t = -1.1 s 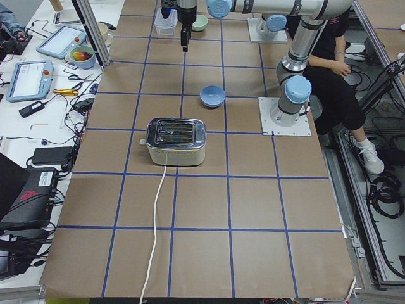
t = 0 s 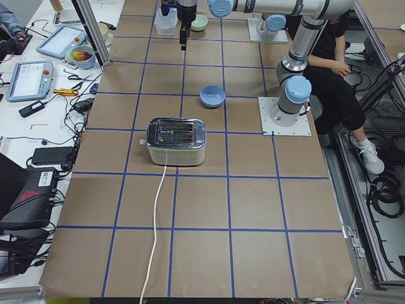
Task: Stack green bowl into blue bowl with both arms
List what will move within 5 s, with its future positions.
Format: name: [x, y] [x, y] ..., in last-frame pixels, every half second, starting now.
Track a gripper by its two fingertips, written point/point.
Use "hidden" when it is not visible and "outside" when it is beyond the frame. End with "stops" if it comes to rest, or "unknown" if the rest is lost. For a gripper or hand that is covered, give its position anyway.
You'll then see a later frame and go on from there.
blue bowl: [213, 96] [213, 96] [213, 96] [213, 96] [211, 93] [205, 82] [194, 70] [180, 56] [179, 57] [179, 61] [179, 62]
left gripper: outside outside outside [196, 16]/[197, 15] [197, 20]/[199, 19] [197, 19]/[199, 18] [196, 17]/[197, 16] [192, 14]/[193, 13] [190, 16]/[191, 14] [187, 18]/[188, 16] [185, 22]/[187, 21]
right gripper: [184, 51]/[183, 47] [193, 62]/[192, 59] [203, 75]/[202, 72] [214, 90]/[212, 87] [214, 90]/[213, 87] [205, 77]/[206, 74] [194, 64]/[194, 62] [180, 51]/[180, 49] stops

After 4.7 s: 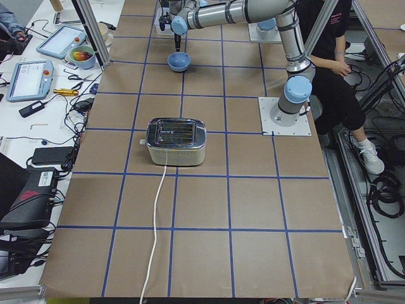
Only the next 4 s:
green bowl: hidden hidden [182, 35] [181, 43] [180, 52] [179, 59] stops
left gripper: [186, 18]/[187, 17] [185, 24]/[186, 23] [183, 31]/[185, 29] [182, 39]/[184, 37] [181, 43]/[182, 41] [180, 46]/[181, 44] outside outside outside

